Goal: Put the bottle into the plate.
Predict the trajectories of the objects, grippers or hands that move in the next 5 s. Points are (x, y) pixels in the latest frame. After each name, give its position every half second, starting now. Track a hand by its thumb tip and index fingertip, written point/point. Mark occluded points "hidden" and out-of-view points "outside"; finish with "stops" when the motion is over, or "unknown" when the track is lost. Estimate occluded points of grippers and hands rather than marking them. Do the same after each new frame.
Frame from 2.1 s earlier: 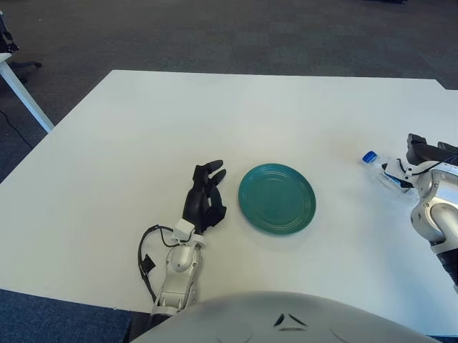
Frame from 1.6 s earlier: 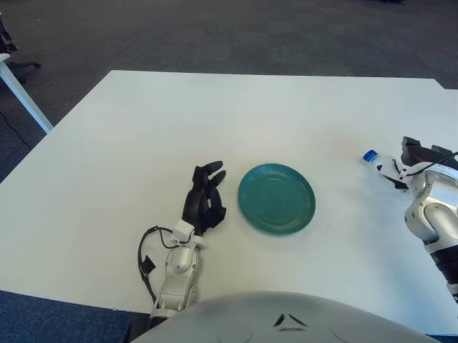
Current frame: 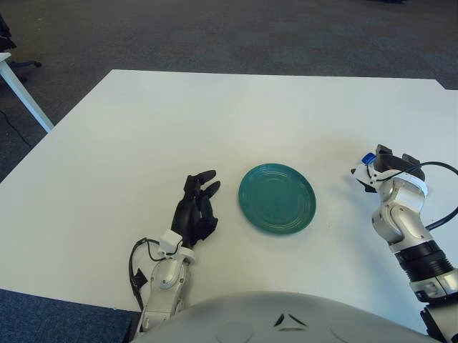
clear plastic bottle with blue cap: (394, 177) (394, 179) (393, 184) (389, 190) (384, 196) (387, 206) (391, 216) (391, 216) (391, 216) (390, 216) (392, 220)
left robot hand: (205, 197)/(215, 173) (195, 194)/(208, 172) (189, 192)/(203, 171) (183, 196)/(199, 171) (177, 199)/(202, 170) (178, 199)/(204, 169) (180, 198)/(206, 169) (183, 196)/(206, 171) (185, 194)/(207, 171) (186, 194)/(210, 170) (191, 193)/(214, 168)
right robot hand: (351, 171)/(378, 148) (348, 171)/(376, 149) (345, 175)/(374, 153) (341, 171)/(369, 154) (335, 168)/(355, 164) (334, 168)/(353, 168) (333, 168)/(351, 171) (335, 168)/(352, 171) (338, 165)/(354, 168) (343, 170)/(354, 169) (351, 183)/(359, 168)

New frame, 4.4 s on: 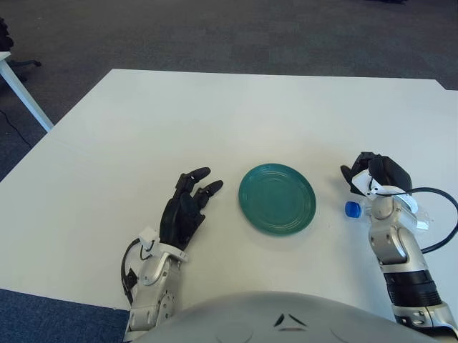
clear plastic bottle with blue cap: (390, 215) (392, 219) (394, 223) (396, 227) (395, 225) (394, 224) (392, 219) stops
left robot hand: (185, 194)/(210, 170) (190, 193)/(213, 169) (195, 192)/(217, 167) (200, 190)/(220, 166) (201, 190)/(221, 165) (202, 189)/(222, 164) (203, 188)/(223, 164) (204, 186)/(224, 162) (203, 186)/(224, 162) (201, 187)/(222, 162) (198, 191)/(219, 165)
right robot hand: (341, 167)/(354, 169) (349, 181)/(358, 168) (357, 194)/(363, 168) (365, 208)/(367, 167) (369, 214)/(369, 173) (373, 219)/(371, 178) (374, 221)/(369, 174) (373, 229)/(366, 179) (373, 241)/(362, 187) (372, 246)/(360, 190) (370, 242)/(362, 188)

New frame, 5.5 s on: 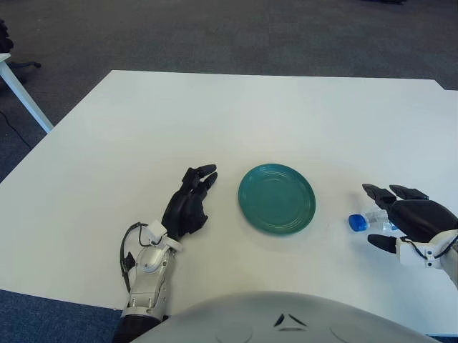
clear plastic bottle with blue cap: (391, 218) (390, 214) (388, 211) (390, 209) (394, 212) (398, 217) (402, 221) (406, 224) (407, 226) (409, 229) (410, 235)
left robot hand: (194, 194)/(215, 167) (189, 195)/(211, 167) (183, 196)/(206, 167) (180, 191)/(203, 165) (180, 189)/(203, 166) (180, 187)/(203, 166) (182, 188)/(204, 167) (182, 190)/(205, 169) (183, 191)/(205, 170) (184, 190)/(205, 172) (187, 189)/(205, 174)
right robot hand: (368, 238)/(363, 185) (366, 228)/(367, 177) (364, 219)/(371, 168) (364, 225)/(374, 174) (370, 232)/(378, 179) (377, 240)/(383, 183) (384, 246)/(387, 188) (389, 249)/(389, 191) (391, 252)/(389, 195) (391, 252)/(391, 203) (390, 250)/(394, 212)

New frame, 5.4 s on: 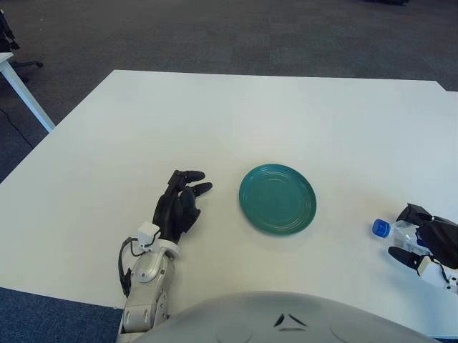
clear plastic bottle with blue cap: (411, 239) (416, 242) (421, 244) (423, 188) (394, 173) (358, 169) (327, 169) (310, 177) (298, 187) (290, 191) (286, 189)
left robot hand: (188, 188)/(205, 175) (191, 187)/(208, 177) (193, 186)/(210, 179) (197, 185)/(215, 181) (198, 185)/(216, 180) (198, 184)/(217, 178) stops
right robot hand: (389, 249)/(397, 220) (394, 254)/(398, 224) (400, 258)/(399, 227) (402, 205)/(399, 172) (374, 191)/(370, 160) (339, 187)/(334, 158) (310, 188)/(304, 161) (295, 199)/(288, 172) (288, 211)/(278, 181) (283, 214)/(270, 186) (283, 211)/(263, 185)

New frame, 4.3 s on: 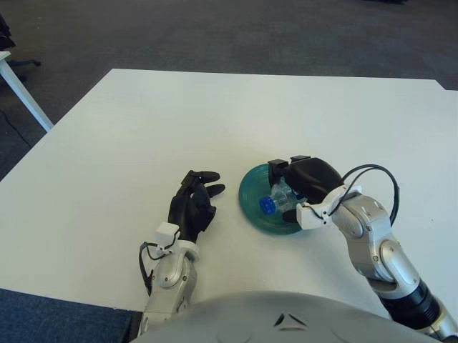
clear plastic bottle with blue cap: (292, 191) (288, 190) (283, 188) (280, 187) (280, 188) stops
left robot hand: (200, 185)/(219, 177) (201, 185)/(218, 176) (201, 185)/(218, 175) (200, 185)/(217, 174) (198, 186)/(216, 174) (197, 186)/(214, 174) (195, 186)/(213, 173) (194, 186)/(212, 172) (197, 186)/(214, 172) (198, 185)/(212, 173) (199, 183)/(210, 173)
right robot hand: (283, 216)/(272, 186) (283, 213)/(266, 185) (282, 209)/(260, 184) (281, 208)/(256, 184) (278, 210)/(256, 184) (276, 212)/(256, 183) (272, 213)/(254, 177) (271, 214)/(254, 169) (278, 209)/(260, 158) (285, 190)/(275, 141) (311, 160)/(308, 126)

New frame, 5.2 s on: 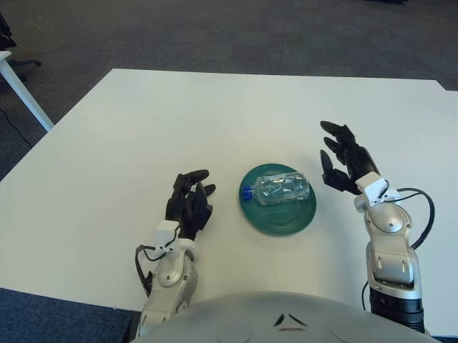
left robot hand: (199, 182)/(208, 172) (202, 181)/(210, 171) (197, 179)/(205, 169) (190, 180)/(200, 169) (194, 176)/(205, 165) (195, 172)/(210, 162) (197, 169)/(213, 161) stops
right robot hand: (321, 151)/(321, 123) (343, 149)/(341, 133) (342, 161)/(337, 145) (339, 170)/(334, 157) (335, 174)/(332, 163) (333, 173)/(331, 162) (331, 171)/(329, 160) (330, 169)/(328, 158) stops

